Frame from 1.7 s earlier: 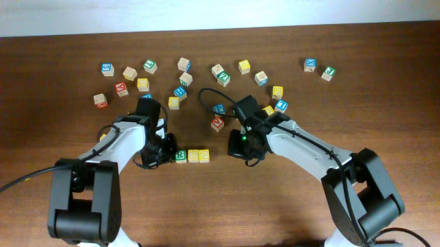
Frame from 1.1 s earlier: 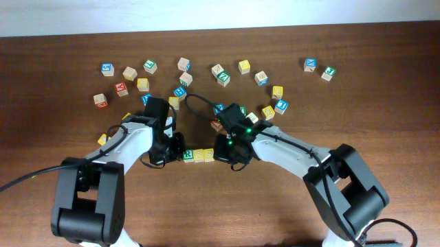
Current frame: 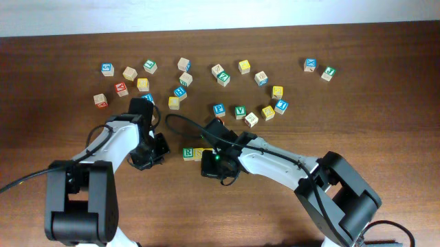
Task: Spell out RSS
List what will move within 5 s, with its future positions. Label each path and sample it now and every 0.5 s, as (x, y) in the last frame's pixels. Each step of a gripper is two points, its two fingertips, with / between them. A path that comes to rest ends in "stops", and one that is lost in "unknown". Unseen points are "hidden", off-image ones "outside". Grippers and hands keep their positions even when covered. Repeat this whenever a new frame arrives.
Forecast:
robot's left gripper: (161, 162)/(161, 162) (157, 162)/(157, 162) (157, 162)/(157, 162) (176, 156)/(176, 156) (183, 156)/(183, 156) (181, 134)/(181, 134) (189, 145)/(189, 145) (191, 145)/(191, 145) (178, 157)/(178, 157) (185, 156)/(185, 156) (177, 159)/(178, 159)
robot's right gripper: (208, 173)/(208, 173) (208, 164)/(208, 164) (209, 167)/(209, 167) (225, 151)/(225, 151) (217, 152)/(217, 152) (234, 149)/(234, 149) (238, 149)/(238, 149) (238, 149)/(238, 149) (224, 152)/(224, 152) (220, 153)/(220, 153) (236, 152)/(236, 152)

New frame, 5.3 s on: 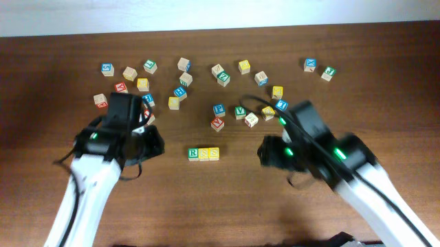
robot's left gripper: (147, 150)/(161, 145) (134, 153)/(168, 140) (134, 153)/(168, 140) (134, 154)/(168, 140) (134, 153)/(168, 140) (134, 153)/(168, 140) (134, 153)/(168, 140) (133, 159)/(167, 146) (134, 159)/(169, 163) (120, 158)/(155, 156) (113, 158)/(151, 157)
robot's right gripper: (259, 153)/(280, 157) (268, 173)/(304, 177) (315, 160)/(348, 176) (318, 147)/(352, 145) (305, 145)/(339, 139) (303, 151)/(338, 145) stops

